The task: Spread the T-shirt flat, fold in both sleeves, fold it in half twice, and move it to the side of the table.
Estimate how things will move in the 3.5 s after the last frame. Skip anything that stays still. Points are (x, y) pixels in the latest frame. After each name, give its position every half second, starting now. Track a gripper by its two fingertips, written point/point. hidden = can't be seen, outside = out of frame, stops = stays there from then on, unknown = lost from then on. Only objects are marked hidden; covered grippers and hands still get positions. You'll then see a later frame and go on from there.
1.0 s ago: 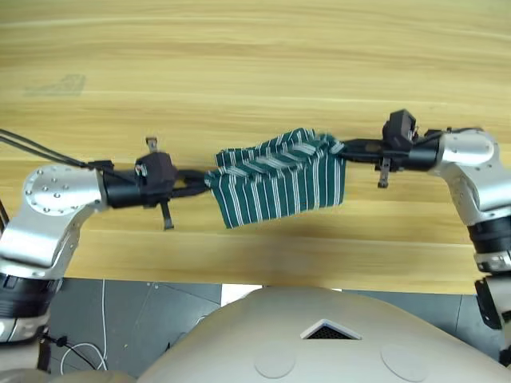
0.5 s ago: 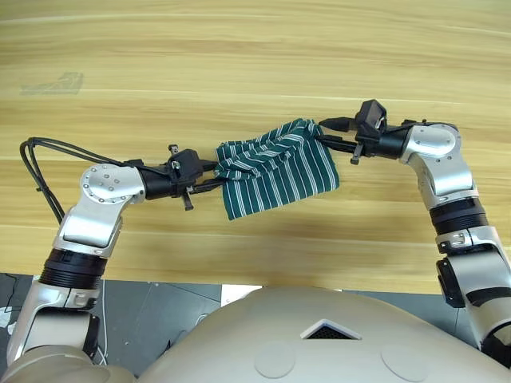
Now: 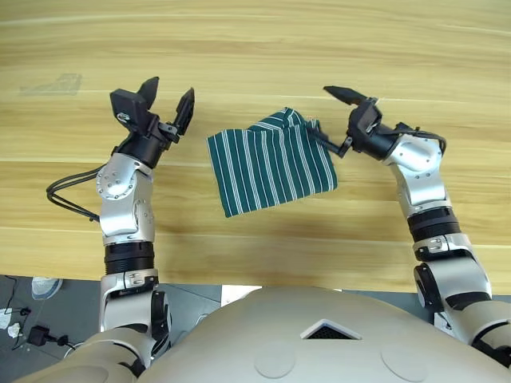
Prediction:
green striped T-shirt: (272, 164) (288, 152) (378, 116) (487, 147) (486, 143) stops
left gripper: (158, 77)/(192, 88) (19, 0)/(94, 0) (40, 0)/(115, 2) (68, 2)/(134, 10) (92, 12)/(153, 18) (137, 27)/(189, 32) (137, 31)/(190, 37) (137, 36)/(191, 42)
right gripper: (323, 88)/(307, 128) (277, 106)/(280, 139) (378, 93)/(377, 100) (498, 132)/(495, 143) (479, 70)/(451, 91) (443, 9)/(384, 19) (443, 19)/(386, 26) (443, 29)/(389, 34)

